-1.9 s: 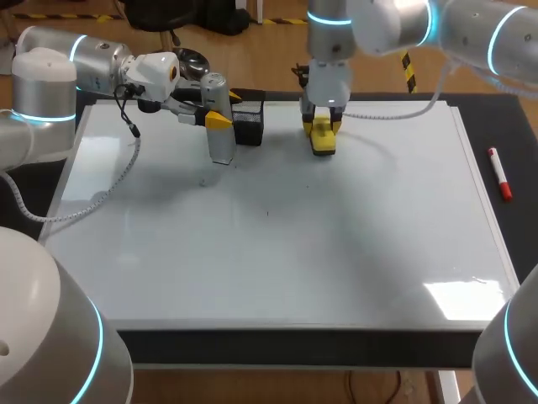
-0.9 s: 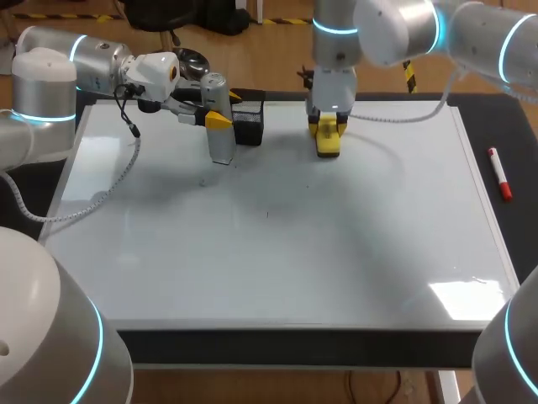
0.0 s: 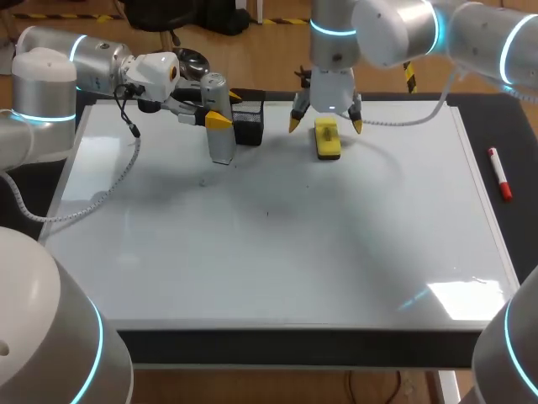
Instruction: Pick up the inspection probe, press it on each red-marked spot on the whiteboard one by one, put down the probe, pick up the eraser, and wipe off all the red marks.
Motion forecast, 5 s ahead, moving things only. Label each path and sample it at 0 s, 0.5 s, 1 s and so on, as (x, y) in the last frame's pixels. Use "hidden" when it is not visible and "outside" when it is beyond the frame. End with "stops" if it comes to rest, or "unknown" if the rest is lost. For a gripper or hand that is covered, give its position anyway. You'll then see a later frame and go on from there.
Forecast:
gray inspection probe: (219, 119) (219, 119) (219, 119) (219, 119) (219, 119) (219, 119) (219, 119) (219, 119) (222, 108) (226, 80) (231, 60)
robot's left gripper: (231, 108) (231, 108) (231, 108) (231, 108) (231, 108) (231, 108) (231, 108) (231, 108) (235, 102) (239, 69) (244, 50)
robot's right gripper: (326, 132) (341, 119) (371, 113) (392, 101) (399, 78) (395, 69) (391, 65) stops

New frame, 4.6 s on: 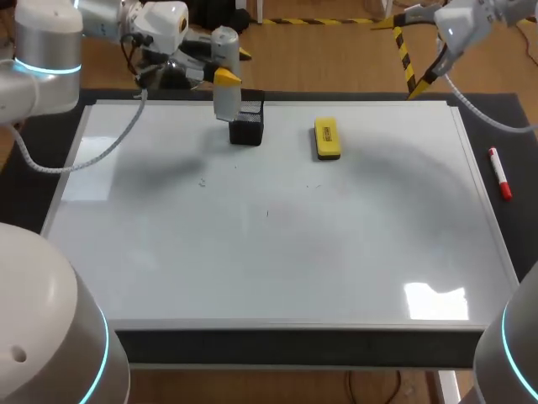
gray inspection probe: (226, 73) (232, 57) (242, 56) (244, 62) (244, 72) (243, 82) (245, 89) (245, 94) (246, 97) stops
robot's left gripper: (240, 64) (246, 48) (255, 45) (258, 51) (256, 62) (254, 70) (256, 77) (256, 82) stops

